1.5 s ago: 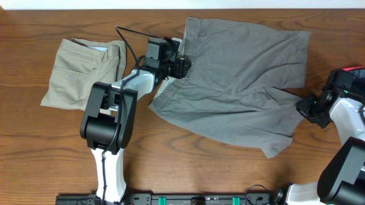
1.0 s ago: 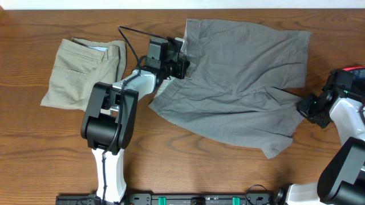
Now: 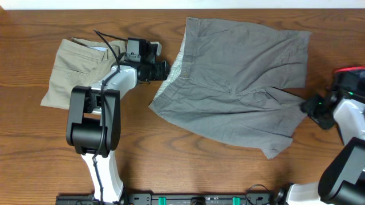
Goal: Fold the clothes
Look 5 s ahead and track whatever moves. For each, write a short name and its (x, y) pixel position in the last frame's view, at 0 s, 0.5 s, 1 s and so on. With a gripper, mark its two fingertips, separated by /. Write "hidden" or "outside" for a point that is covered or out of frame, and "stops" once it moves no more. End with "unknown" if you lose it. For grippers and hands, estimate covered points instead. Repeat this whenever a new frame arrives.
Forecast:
grey shorts: (238, 83) (238, 83) (238, 83) (237, 82) (230, 80) (222, 78) (209, 75) (202, 72) (202, 67) stops
robot's left gripper: (158, 70)/(170, 71) (167, 78)/(167, 78) (159, 77)/(160, 77) (168, 69)/(169, 69) (191, 80)/(192, 80) (163, 66)/(163, 66) (150, 65)/(150, 65) (150, 65)/(150, 65) (148, 65)/(154, 65) stops
robot's right gripper: (307, 110)/(318, 119) (306, 111)/(308, 112) (319, 76)/(319, 76) (294, 78)/(296, 79) (278, 84)/(279, 85) (261, 99)/(263, 100) (239, 112)/(249, 114) (261, 102)/(261, 102) (271, 83)/(283, 86) (238, 119)/(249, 120) (229, 135)/(239, 137)

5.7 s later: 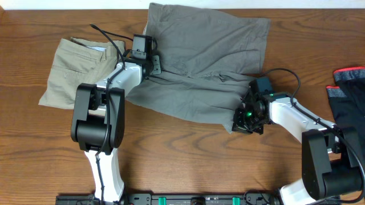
grey shorts: (201, 67) (202, 60) (200, 63) (198, 66) (199, 69) (209, 71) (211, 73) (214, 73) (215, 72) stops
robot's left gripper: (146, 65)/(156, 64) (146, 65)/(156, 64) (139, 68)/(157, 67) (124, 84)/(147, 82) (125, 96)/(147, 95) (124, 99)/(146, 97) (136, 122)/(153, 119) (147, 113)/(148, 113) (142, 103)/(143, 103) stops
robot's right gripper: (233, 129)/(233, 130) (260, 123)/(260, 123) (275, 120)/(275, 120) (252, 118)/(263, 119) (242, 123)/(242, 123) (275, 109)/(275, 109) (274, 110)/(277, 111) (269, 123)/(282, 128) (257, 149)/(263, 152) (256, 136)/(260, 138) (261, 131)/(262, 132)

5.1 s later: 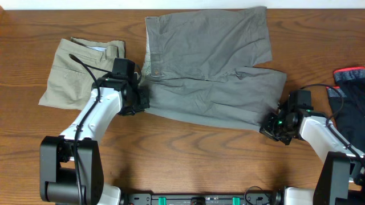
grey shorts: (214, 69) (209, 75) (207, 79) (214, 79) (205, 74) (195, 74) (194, 74) (203, 78) (223, 87) stops
robot's left gripper: (142, 106)/(143, 106) (143, 111)/(143, 111) (137, 123)/(138, 123) (136, 106)/(137, 106) (133, 87)/(133, 87) (106, 92)/(133, 86) (133, 90)/(141, 90) (140, 102)/(151, 102) (143, 100)/(155, 100) (144, 100)/(156, 101) (149, 99)/(155, 100)
robot's right gripper: (263, 131)/(263, 131) (286, 108)/(286, 108) (299, 101)/(299, 101) (298, 71)/(298, 71) (258, 31)/(258, 31) (249, 44)/(254, 46) (241, 66)/(242, 66) (252, 84)/(252, 84) (261, 71)/(261, 71) (265, 53)/(265, 53) (249, 65)/(249, 65)

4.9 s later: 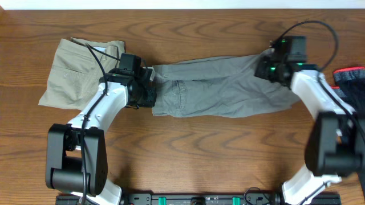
grey shorts: (225, 87) (221, 80) (222, 79) (231, 87) (237, 92) (237, 88) (237, 87) (238, 87) (238, 88) (246, 92) (248, 93)
robot's left gripper: (149, 99)/(155, 100) (147, 99)/(157, 100) (165, 81)/(166, 81) (154, 74)/(156, 75) (151, 68)/(154, 68) (186, 90)/(189, 90) (187, 97)/(190, 98) (193, 66)/(198, 69) (181, 76)/(182, 76) (166, 76)/(170, 77) (178, 81)/(184, 82)
robot's right gripper: (257, 68)/(257, 68) (239, 23)/(239, 23) (242, 77)/(242, 77) (257, 99)/(257, 99) (247, 85)/(247, 85) (231, 64)/(231, 64) (239, 56)/(239, 56) (258, 65)/(258, 65) (264, 74)/(264, 74) (300, 85)/(300, 85) (285, 91)/(285, 91)

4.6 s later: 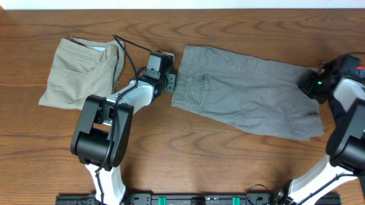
grey shorts: (248, 93) (248, 93) (253, 95) (259, 97) (259, 98) (258, 98) (257, 99) (229, 86) (201, 74) (202, 76) (209, 80)
robot's left gripper: (165, 76)/(171, 77) (183, 87)/(188, 88) (187, 99)/(188, 99) (167, 97)/(172, 94) (186, 95)/(198, 91) (202, 95)/(207, 94) (199, 98)/(199, 98) (144, 74)/(144, 74) (160, 60)/(161, 60) (189, 62)/(189, 62) (200, 70)/(200, 70)
robot's right gripper: (300, 85)/(300, 85) (278, 99)/(278, 100) (262, 127)/(262, 127) (278, 128)/(278, 129) (275, 127)/(275, 127) (275, 127)/(275, 127) (274, 126)/(274, 126) (291, 98)/(291, 98) (291, 99)/(291, 99) (284, 100)/(284, 100) (281, 101)/(281, 101)

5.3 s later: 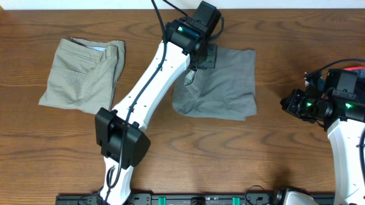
grey shorts: (217, 83) (231, 89) (227, 90) (200, 85) (194, 85) (190, 86) (190, 86) (189, 86) (191, 86) (193, 85) (194, 85)
robot's left gripper: (203, 61)/(204, 61) (227, 76)/(227, 76) (207, 83)/(208, 83) (132, 64)/(133, 64) (163, 59)/(163, 59) (193, 85)/(207, 91) (168, 55)/(182, 57) (176, 59)/(177, 59) (161, 75)/(169, 75) (151, 77)/(171, 73) (166, 88)/(182, 82)
robot's right gripper: (281, 101)/(281, 101) (286, 107)/(286, 108) (282, 100)/(282, 100) (277, 99)/(277, 99) (273, 98)/(273, 98) (267, 99)/(267, 99) (249, 89)/(249, 89) (230, 80)/(230, 80) (212, 87)/(212, 87) (221, 91)/(221, 91) (221, 91)/(221, 91)

